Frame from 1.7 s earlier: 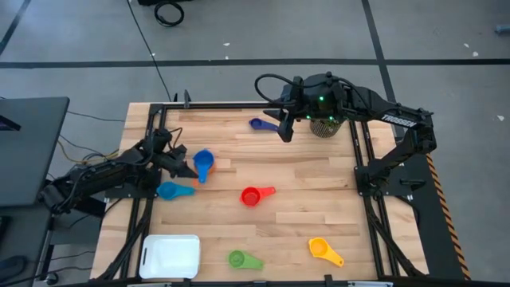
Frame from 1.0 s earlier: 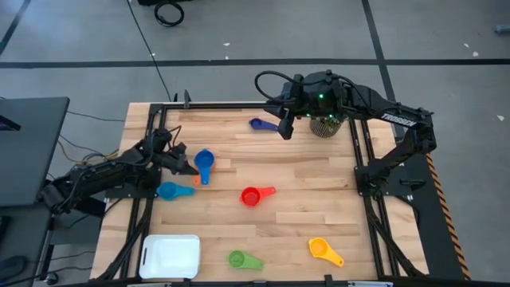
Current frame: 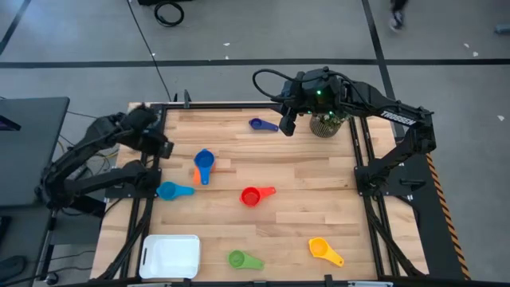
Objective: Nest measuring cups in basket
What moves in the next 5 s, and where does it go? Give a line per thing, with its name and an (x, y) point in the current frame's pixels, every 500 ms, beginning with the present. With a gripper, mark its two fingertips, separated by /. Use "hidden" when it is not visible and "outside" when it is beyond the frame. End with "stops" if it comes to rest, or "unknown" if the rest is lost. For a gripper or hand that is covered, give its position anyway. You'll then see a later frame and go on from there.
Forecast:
blue measuring cup: (204, 163) (204, 163) (207, 163) (214, 160) (219, 156) stops
orange measuring cup: (204, 168) (204, 168) (206, 167) (212, 163) (218, 159) stops
robot's left gripper: (170, 154)/(170, 154) (184, 170)/(184, 170) (189, 176)/(189, 176) (208, 176)/(208, 176) (216, 169)/(216, 169) (212, 161)/(212, 161) (192, 146)/(192, 146) (177, 148)/(177, 148) (171, 147)/(171, 147) stops
robot's right gripper: (268, 107)/(271, 100) (268, 107)/(271, 100) (268, 108)/(271, 101) (268, 108)/(271, 101) (268, 108)/(271, 101) (272, 122)/(274, 115) (270, 142)/(270, 135) (258, 172)/(258, 165) (253, 187)/(254, 181) (252, 193)/(252, 187) (249, 195)/(250, 190)

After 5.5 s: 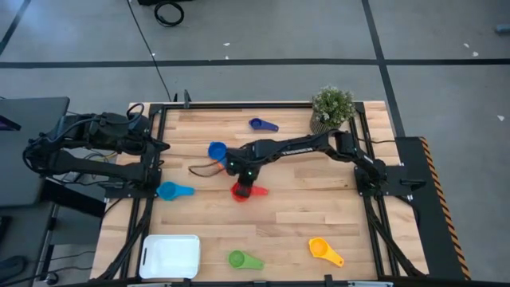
blue measuring cup: (220, 155) (220, 155) (220, 155) (221, 155) (224, 157) (226, 161) (222, 164) stops
red measuring cup: (245, 191) (233, 168) (222, 149) (222, 151) (226, 153) (229, 156) (224, 160) (220, 163) stops
robot's left gripper: (171, 147)/(171, 147) (171, 147)/(171, 147) (171, 147)/(171, 147) (171, 147)/(171, 147) (171, 147)/(171, 147) (171, 147)/(171, 147) (171, 147)/(171, 147) (171, 147)/(171, 147) (171, 147)/(171, 147) (170, 151)/(170, 151) (187, 162)/(187, 162)
robot's right gripper: (242, 187)/(242, 187) (222, 153)/(222, 153) (221, 146)/(221, 145) (221, 148)/(221, 148) (225, 145)/(225, 145) (228, 152)/(229, 151) (224, 155)/(225, 154) (219, 156)/(220, 156) (222, 158)/(223, 156) (227, 159)/(230, 157) (248, 162)/(249, 162)

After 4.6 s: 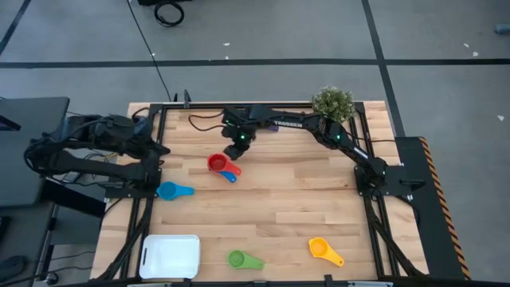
blue measuring cup: (221, 166) (221, 166) (221, 166) (221, 166) (227, 164) (231, 163) (230, 163) stops
red measuring cup: (222, 164) (222, 164) (222, 164) (223, 163) (228, 161) (233, 160) (232, 161) (230, 163) stops
robot's left gripper: (171, 152)/(171, 152) (193, 165)/(193, 165) (206, 182)/(206, 182) (205, 172)/(205, 172) (215, 171)/(215, 171) (227, 182)/(227, 182) (233, 178)/(233, 178) (236, 175)/(236, 175) (239, 175)/(239, 175) (239, 180)/(239, 180) (230, 161)/(230, 161)
robot's right gripper: (231, 161)/(234, 159) (250, 161)/(250, 160) (248, 159)/(248, 159) (244, 161)/(244, 161) (245, 162)/(245, 162) (246, 159)/(246, 158) (245, 163)/(245, 163) (243, 169)/(243, 169) (240, 170)/(240, 170) (246, 159)/(246, 159) (267, 133)/(267, 133)

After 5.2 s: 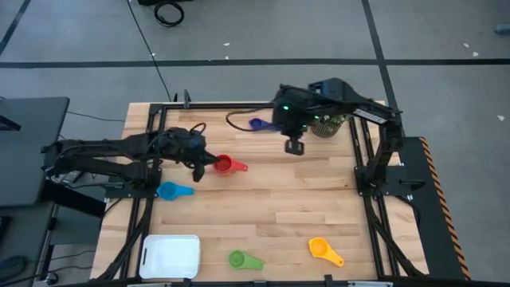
light blue measuring cup: (173, 191) (173, 191) (173, 191) (173, 191) (173, 191) (173, 191) (173, 191) (173, 191) (173, 191) (174, 191) (183, 187)
robot's left gripper: (219, 160)/(219, 160) (186, 161)/(186, 161) (166, 171)/(166, 171) (164, 186)/(167, 188) (169, 191)/(171, 193) (170, 192)/(174, 195) (170, 194)/(174, 197) (170, 195)/(174, 197) (171, 194)/(175, 197) (173, 195)/(175, 196) (185, 201)/(186, 201)
robot's right gripper: (282, 135)/(282, 134) (285, 151)/(285, 151) stops

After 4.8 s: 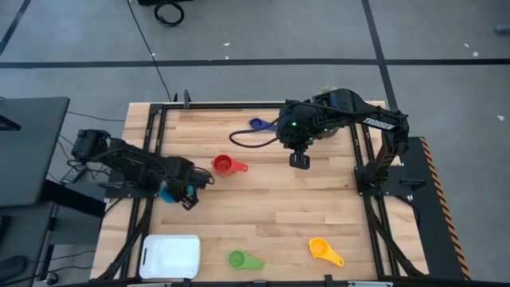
light blue measuring cup: (175, 191) (196, 178) (218, 159) (229, 160) stops
robot's left gripper: (176, 200)/(177, 201) (196, 186)/(196, 187) (218, 165)/(218, 166) (227, 166)/(228, 167) (223, 169)/(223, 170) (225, 168)/(226, 169) (221, 168)/(222, 171) (222, 155)/(224, 158) (208, 135)/(210, 139) (201, 132)/(202, 136) (201, 132)/(202, 136)
robot's right gripper: (285, 148)/(285, 148) (285, 148)/(285, 148) (286, 148)/(286, 148) (289, 146)/(289, 145) (289, 146)/(289, 145) (289, 146)/(289, 145) (289, 146)/(289, 145) (299, 155)/(299, 155) (310, 176)/(310, 176) (319, 187)/(319, 187) (321, 212)/(321, 212)

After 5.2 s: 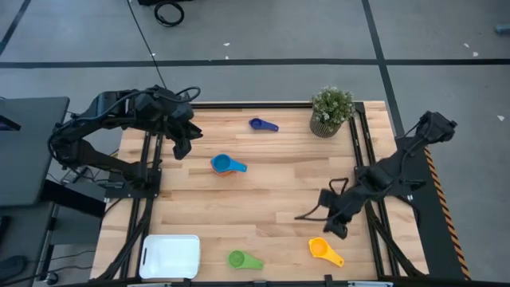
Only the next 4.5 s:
yellow measuring cup: (324, 251) (324, 251) (324, 251) (323, 251) (316, 243) (303, 219) (285, 179) (271, 154) stops
robot's left gripper: (201, 132)/(202, 136) (204, 130)/(205, 134) (204, 130)/(205, 134) (205, 130)/(206, 134) (205, 130)/(206, 134) (205, 130)/(206, 134) (200, 133)/(201, 137) (198, 145)/(199, 149) (205, 158)/(206, 162) (207, 163)/(208, 167)
robot's right gripper: (324, 233)/(325, 232) (329, 242)/(331, 240) (325, 241)/(327, 237) (319, 245)/(321, 241) (314, 239)/(314, 238) (302, 218)/(303, 218) (281, 172)/(281, 172) (268, 147)/(268, 147) stops

